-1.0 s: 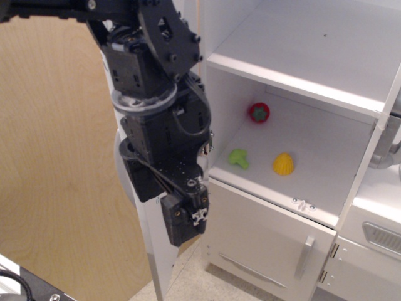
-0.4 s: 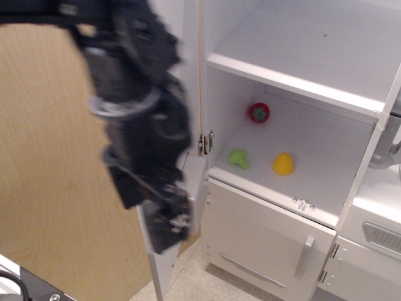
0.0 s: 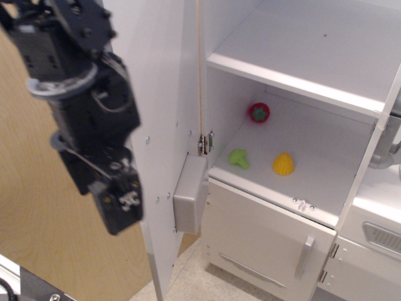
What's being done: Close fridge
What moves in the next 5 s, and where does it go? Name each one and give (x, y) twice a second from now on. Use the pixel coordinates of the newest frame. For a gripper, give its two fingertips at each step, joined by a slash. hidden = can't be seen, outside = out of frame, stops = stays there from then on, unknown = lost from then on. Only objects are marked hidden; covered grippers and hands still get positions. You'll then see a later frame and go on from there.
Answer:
white upper fridge door: (157, 118) (157, 118) (157, 118) (209, 126) (271, 120) (279, 113) (288, 105) (290, 102) stops
black robot gripper: (85, 193)/(114, 233) (66, 161)/(94, 195) (63, 130)/(96, 156) (137, 126)/(172, 150) (204, 104)/(248, 125) (226, 86)/(272, 102) (247, 67)/(296, 78) (255, 63)/(303, 72) (256, 68)/(304, 77) (261, 56)/(311, 64) (269, 43)/(320, 48)

